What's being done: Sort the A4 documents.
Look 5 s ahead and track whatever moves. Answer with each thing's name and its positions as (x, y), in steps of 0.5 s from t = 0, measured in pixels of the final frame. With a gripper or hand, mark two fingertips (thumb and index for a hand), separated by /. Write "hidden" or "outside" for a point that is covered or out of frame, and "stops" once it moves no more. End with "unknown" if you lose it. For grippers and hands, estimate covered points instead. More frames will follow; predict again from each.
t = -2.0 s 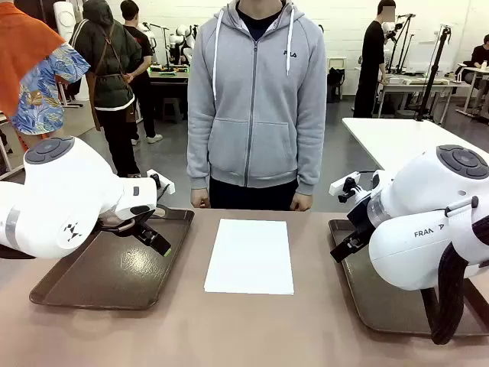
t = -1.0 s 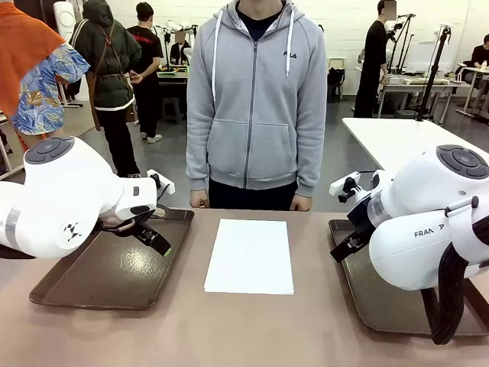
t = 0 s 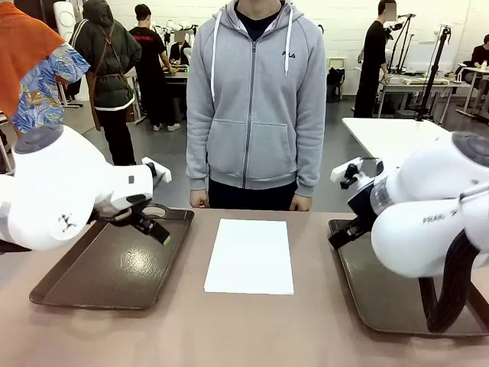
hand on the left: (208, 206)/(202, 209) (208, 206)/(202, 209) (208, 206)/(202, 209) (208, 206)/(202, 209) (208, 206)/(202, 209) (208, 206)/(202, 209) (208, 206)/(202, 209) (208, 206)/(202, 209) (220, 205)/(210, 210) (229, 222)/(213, 224) (226, 223)/(216, 222)
hand on the right: (290, 209)/(296, 212) (291, 209)/(297, 212) (291, 209)/(297, 212) (291, 209)/(297, 212) (291, 209)/(297, 212) (291, 209)/(297, 212) (291, 209)/(297, 212) (292, 209)/(298, 212) (285, 206)/(294, 211) (280, 222)/(291, 228) (279, 221)/(289, 228)
robot's left gripper: (167, 240)/(141, 224) (153, 214)/(126, 201) (124, 188)/(107, 175) (114, 183)/(97, 173) (117, 186)/(100, 176) (115, 189)/(98, 179) (110, 192)/(93, 181) stops
robot's right gripper: (358, 226)/(331, 242) (398, 193)/(376, 207) (438, 174)/(419, 189) (446, 178)/(428, 191) (454, 177)/(436, 189) (462, 180)/(443, 191) (469, 184)/(450, 195) stops

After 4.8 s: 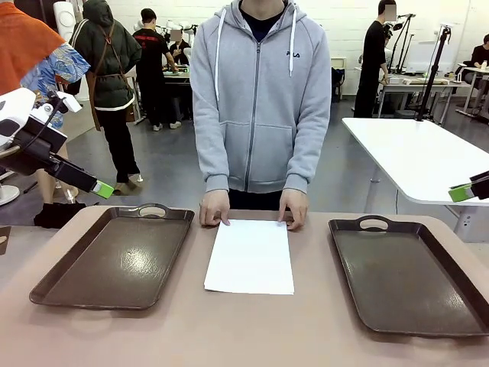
white A4 paper sheet: (251, 255) (248, 254) (253, 231) (261, 171) (263, 163) (265, 155) (259, 151) (260, 146) (264, 140) (263, 138) (261, 137)
hand on the left: (228, 225)/(216, 224) (222, 221)/(216, 220) (213, 193)/(212, 200) (225, 159)/(219, 162) (228, 155)/(223, 159) (231, 150)/(227, 157) (231, 147)/(226, 154) (225, 144)/(222, 151) (191, 148)/(206, 152) (174, 165)/(177, 174) (156, 182)/(148, 196)
hand on the right: (279, 222)/(289, 228) (280, 220)/(290, 229) (283, 215)/(289, 226) (293, 151)/(299, 166) (293, 150)/(296, 162) (294, 150)/(292, 158) (292, 148)/(288, 154) (291, 141)/(283, 151) (294, 132)/(283, 146) stops

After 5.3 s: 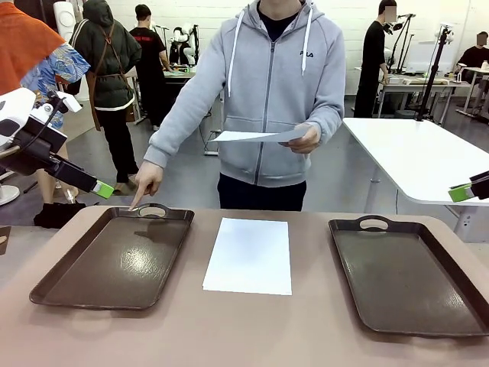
white A4 paper sheet: (260, 136) (257, 141) (257, 146) (258, 146) (259, 145) (261, 144) (262, 144) (262, 144) (261, 143) (258, 142) (255, 141)
hand on the left: (146, 192)/(131, 209) (145, 195)/(129, 213) (142, 198)/(127, 215) (140, 198)/(125, 215) (139, 199)/(123, 215) (138, 199)/(122, 216) stops
hand on the right: (294, 130)/(283, 144) (294, 139)/(285, 148) (288, 146)/(285, 152) (287, 146)/(285, 152) (288, 145)/(285, 151) (288, 145)/(286, 151) (288, 145)/(288, 151) (288, 145)/(289, 151) (287, 144)/(288, 151) stops
robot's left gripper: (110, 193)/(93, 182) (110, 193)/(93, 182) (110, 193)/(93, 182) (110, 193)/(93, 182) (110, 193)/(93, 182) (121, 194)/(102, 187) (160, 161)/(140, 172) (183, 137)/(166, 161) (200, 124)/(188, 154) (215, 128)/(206, 160) (230, 128)/(224, 162)

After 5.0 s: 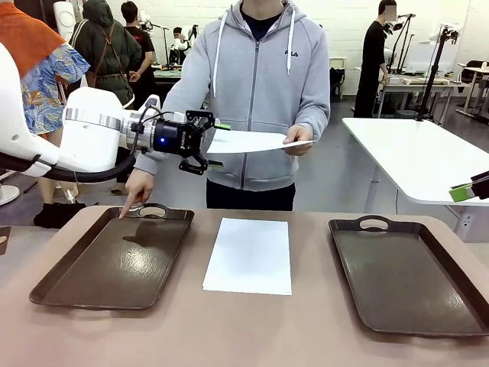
white A4 paper sheet: (255, 141) (255, 144) (254, 146) (255, 146) (256, 146) (256, 147) (256, 150) (258, 154) (244, 168) (221, 172) (195, 180)
hand on the right: (284, 142)/(286, 149) (284, 143)/(287, 150) (284, 143)/(288, 151) (283, 143)/(289, 151) (284, 142)/(291, 149) (288, 141)/(295, 149) (292, 142)/(299, 149) (296, 142)/(301, 149) (302, 163)/(306, 168) (298, 187)/(302, 191) (294, 207)/(298, 209)
robot's left gripper: (230, 128)/(224, 162) (230, 123)/(226, 158) (234, 129)/(231, 151) (234, 136)/(234, 139) (234, 137)/(234, 138) (235, 138)/(235, 138) (235, 138)/(235, 139) (235, 138)/(235, 139) (236, 138)/(235, 139) (226, 142)/(226, 142) (193, 160)/(193, 160)

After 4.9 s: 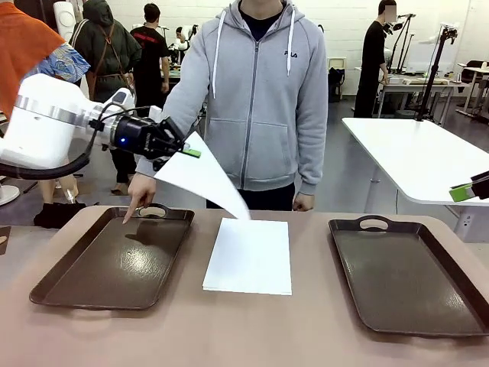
white A4 paper sheet: (202, 176) (166, 196) (151, 209) (148, 215) (144, 220) (142, 225) (141, 233) (130, 243) (129, 245) (130, 247) (133, 249)
hand on the left: (139, 205)/(123, 223) (138, 205)/(123, 223) (139, 203)/(123, 220) (140, 200)/(125, 216) (142, 197)/(127, 213) (142, 195)/(128, 210) stops
robot's left gripper: (200, 155)/(200, 156) (164, 175)/(164, 175) (151, 185)/(151, 185) (144, 191)/(144, 192) (142, 199)/(142, 199) (138, 204)/(138, 204) (134, 214)/(134, 215) (115, 227)/(114, 227) (116, 228)/(116, 228) (115, 235)/(115, 236) (115, 240)/(115, 240)

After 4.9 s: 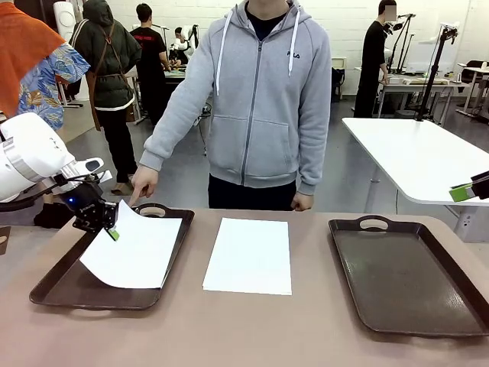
hand on the left: (142, 193)/(128, 206) (142, 193)/(128, 206) (142, 193)/(129, 206) (163, 193)/(153, 201) (190, 192)/(183, 196) (206, 193)/(201, 195) (206, 199)/(202, 202) (207, 202)/(202, 206) stops
robot's left gripper: (116, 239)/(115, 239) (114, 242)/(114, 242) (118, 238)/(112, 239) (120, 236)/(104, 240) (121, 230)/(93, 236) (123, 225)/(94, 232) (122, 225)/(93, 232) (122, 225)/(93, 232) (122, 225)/(93, 232) (118, 219)/(88, 226) (103, 186)/(73, 195)

